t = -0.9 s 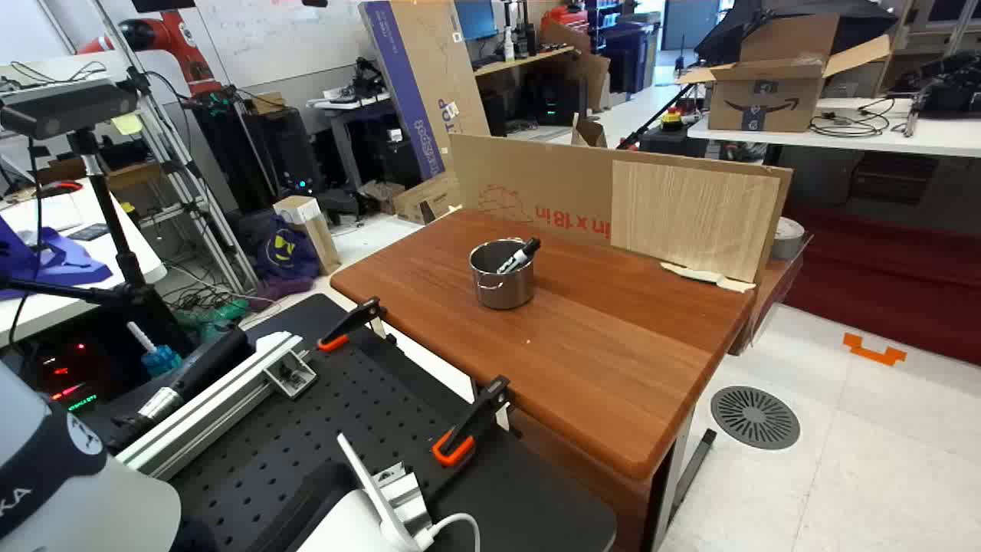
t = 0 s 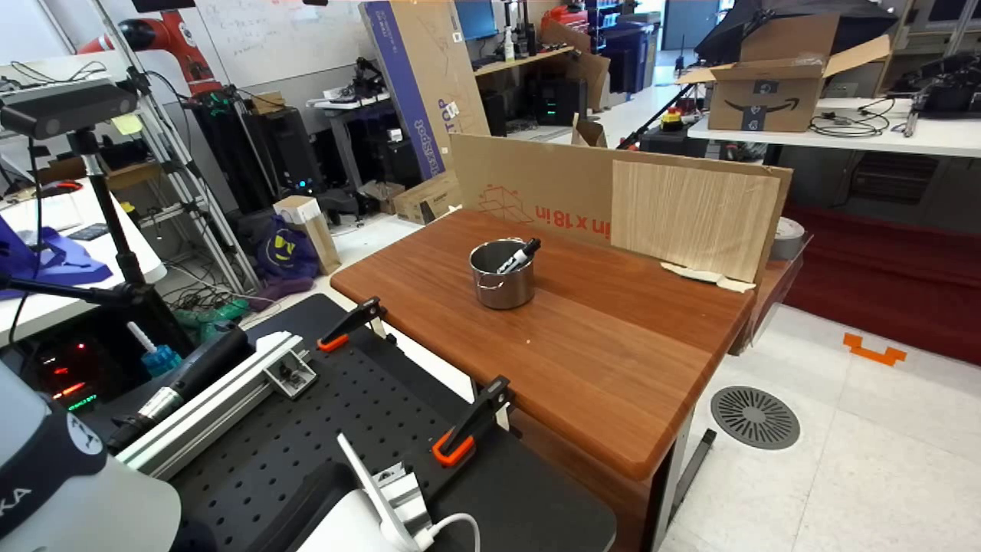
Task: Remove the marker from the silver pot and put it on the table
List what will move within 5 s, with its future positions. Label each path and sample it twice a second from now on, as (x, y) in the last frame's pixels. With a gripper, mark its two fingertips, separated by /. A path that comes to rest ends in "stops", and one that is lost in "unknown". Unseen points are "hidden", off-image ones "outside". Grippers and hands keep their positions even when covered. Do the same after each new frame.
gripper: outside/(319, 2) outside/(319, 2) outside/(320, 2) (403, 46)/(388, 54) (465, 126)/(455, 112) (499, 179)/(497, 155) (515, 229)/(517, 203) (528, 248)/(533, 222) (531, 255)/(535, 236) (535, 248)/(536, 242) (536, 238)/(537, 233)

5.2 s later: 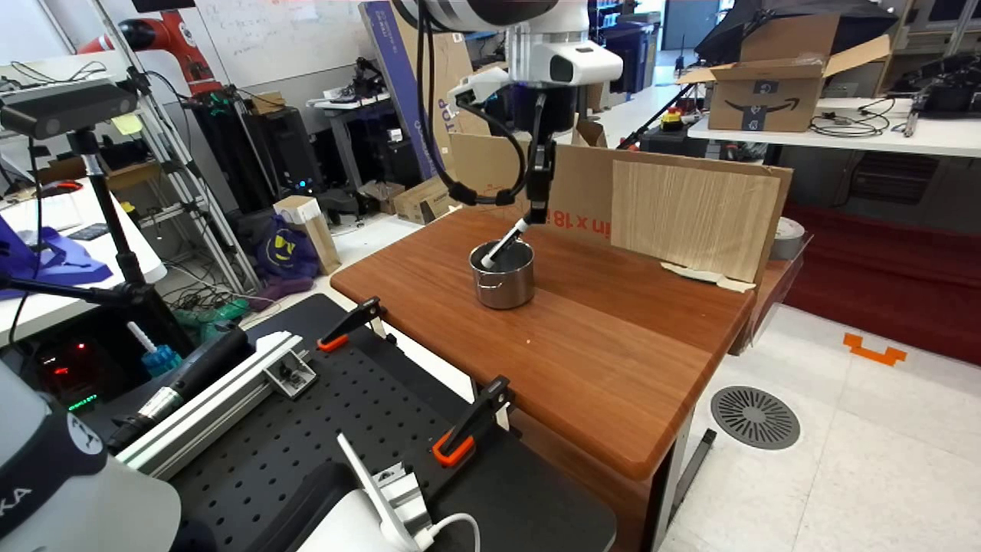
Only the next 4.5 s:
black and white marker: (512, 238) (533, 197) (549, 204) (565, 218) (572, 240) (569, 255) (573, 263) stops
gripper: (539, 223)/(540, 217) (565, 182)/(567, 175) (580, 199)/(584, 192) (595, 217)/(600, 210) (598, 243)/(604, 237) (596, 267)/(602, 261) (602, 278)/(607, 273) (596, 281)/(609, 272) (592, 279)/(618, 261) (586, 270)/(608, 251)

